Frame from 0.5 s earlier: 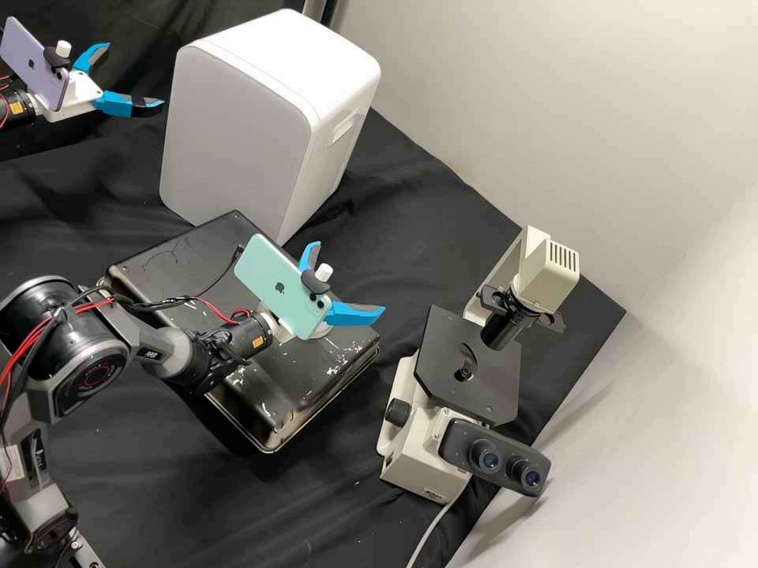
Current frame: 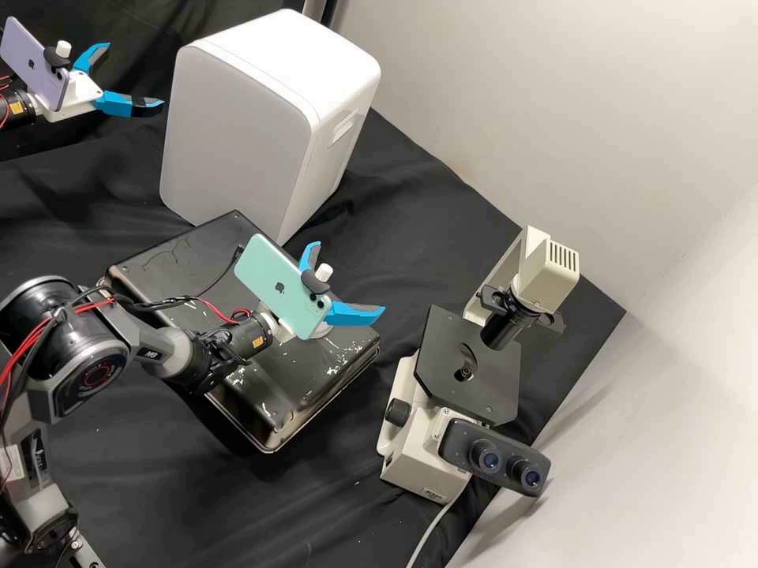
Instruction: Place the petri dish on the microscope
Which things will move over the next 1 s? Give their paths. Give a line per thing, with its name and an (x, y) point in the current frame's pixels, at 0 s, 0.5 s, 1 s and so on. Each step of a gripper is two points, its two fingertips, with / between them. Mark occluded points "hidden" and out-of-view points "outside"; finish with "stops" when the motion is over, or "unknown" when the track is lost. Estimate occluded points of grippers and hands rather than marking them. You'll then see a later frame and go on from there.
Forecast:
left gripper: (110, 44)/(163, 103) (116, 50)/(167, 110) (130, 76)/(167, 147)

